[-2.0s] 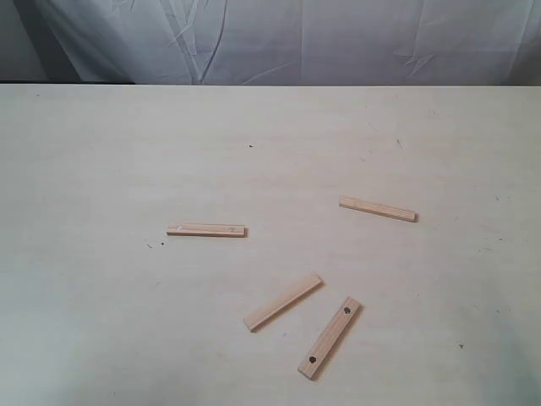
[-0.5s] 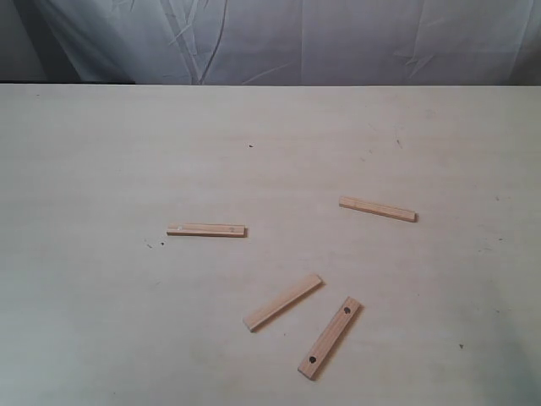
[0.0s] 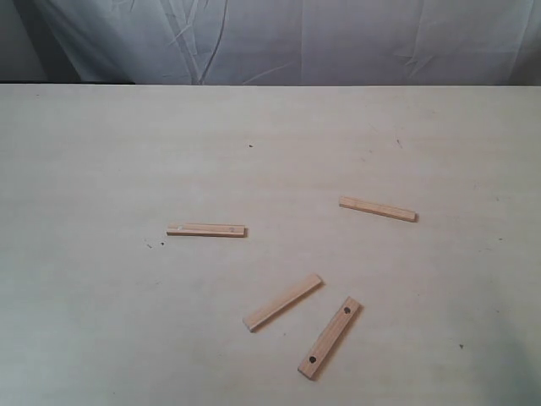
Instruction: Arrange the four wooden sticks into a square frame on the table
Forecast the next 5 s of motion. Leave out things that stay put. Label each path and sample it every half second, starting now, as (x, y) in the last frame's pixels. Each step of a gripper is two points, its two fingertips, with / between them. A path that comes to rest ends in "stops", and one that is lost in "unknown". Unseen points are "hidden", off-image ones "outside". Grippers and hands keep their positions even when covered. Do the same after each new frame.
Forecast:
plain wooden stick: (283, 303) (283, 303) (283, 303) (283, 303) (283, 303) (332, 237) (341, 221) (342, 220) (344, 220) (345, 222) (341, 223)
robot's left gripper: outside (58, 161)/(58, 161) (238, 250)/(238, 250) (281, 284)/(286, 290) (270, 292)/(290, 321) (306, 266)/(318, 279) (340, 198)/(356, 205) (332, 225)/(347, 230) (336, 220)/(352, 225) (333, 218)/(356, 226) (328, 197)/(331, 199)

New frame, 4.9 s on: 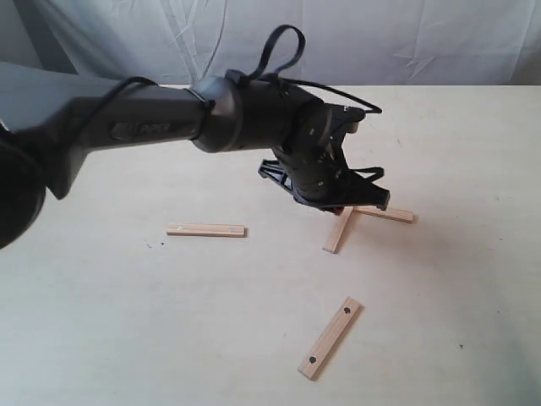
wooden stick with two dots: (330, 338) (330, 338) (330, 338) (330, 338) (330, 338) (335, 328) (359, 279) (383, 231) (404, 211) (405, 222) (400, 229)
robot's left gripper: (327, 207)/(341, 211) (291, 172)/(292, 172) (235, 182)/(236, 182) (214, 239)/(214, 239) (344, 329)/(344, 330) (323, 318)/(349, 343) (321, 329)/(342, 352) (364, 270)/(381, 283) (402, 199)/(422, 205) (399, 223)/(417, 228) (391, 217)/(418, 225)

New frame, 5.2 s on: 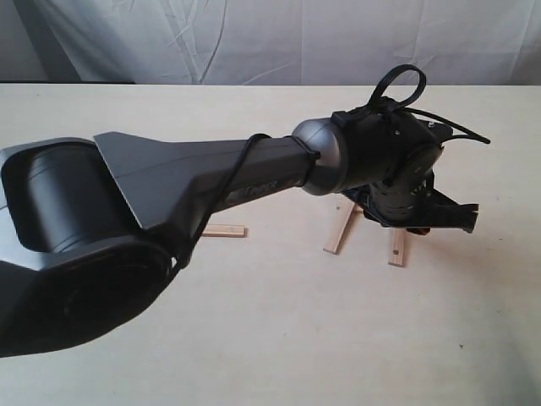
wooden stick with two dots: (206, 230) (206, 230) (206, 230) (206, 230) (206, 230) (206, 230) (265, 204) (332, 214) (371, 246) (373, 240) (366, 244)
robot's left gripper: (391, 217)/(418, 226) (373, 193)/(374, 193) (297, 154)/(297, 154) (217, 186)/(217, 186) (215, 224)/(209, 239) (213, 227)/(207, 240) (261, 181)/(257, 196) (365, 217)/(359, 233) (375, 238)/(369, 253) (379, 233)/(375, 248) (379, 227)/(373, 253)

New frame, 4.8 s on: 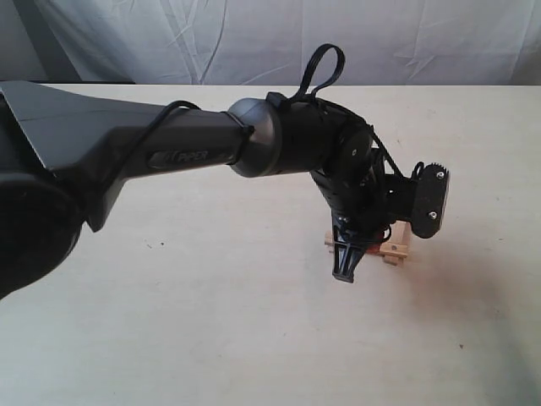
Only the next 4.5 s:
robot's left gripper: (380, 229)/(374, 252) (366, 215)/(365, 229) (258, 187)/(258, 187) (173, 111)/(173, 111) (120, 81)/(120, 81) outside outside outside stops

